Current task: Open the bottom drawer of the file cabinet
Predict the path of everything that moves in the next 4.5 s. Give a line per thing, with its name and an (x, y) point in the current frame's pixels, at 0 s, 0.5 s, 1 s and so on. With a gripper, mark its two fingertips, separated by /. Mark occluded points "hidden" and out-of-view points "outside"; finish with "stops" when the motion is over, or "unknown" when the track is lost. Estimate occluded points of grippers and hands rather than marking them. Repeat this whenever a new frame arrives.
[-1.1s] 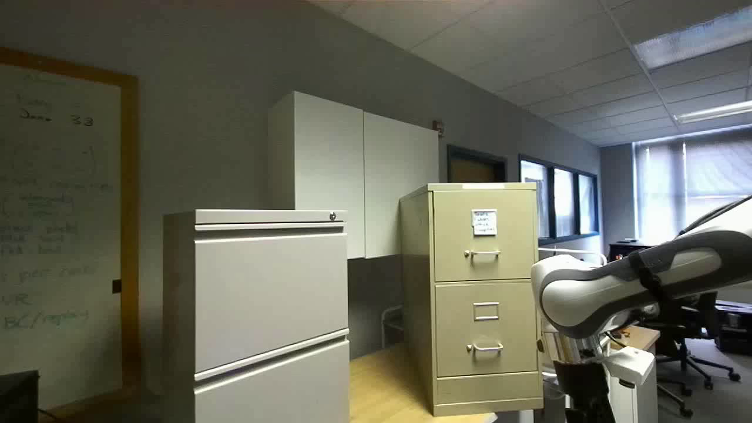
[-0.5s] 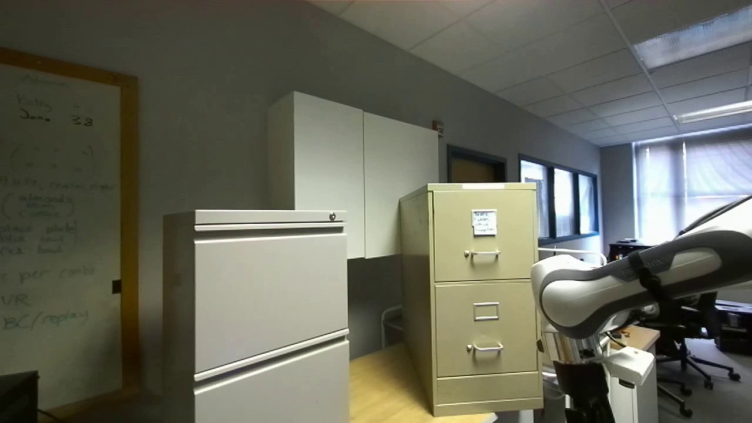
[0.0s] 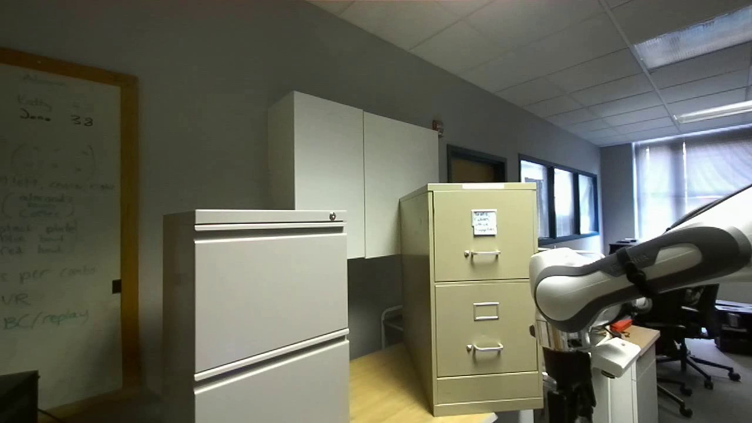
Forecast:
gripper: outside (541, 388)/(520, 398) (513, 374)/(493, 372) (522, 369)/(504, 360) (520, 361)/(503, 347) (513, 364)/(497, 348) (520, 358)/(505, 339) (511, 355)/(496, 335) (506, 364)/(491, 344) (497, 364)/(487, 349)

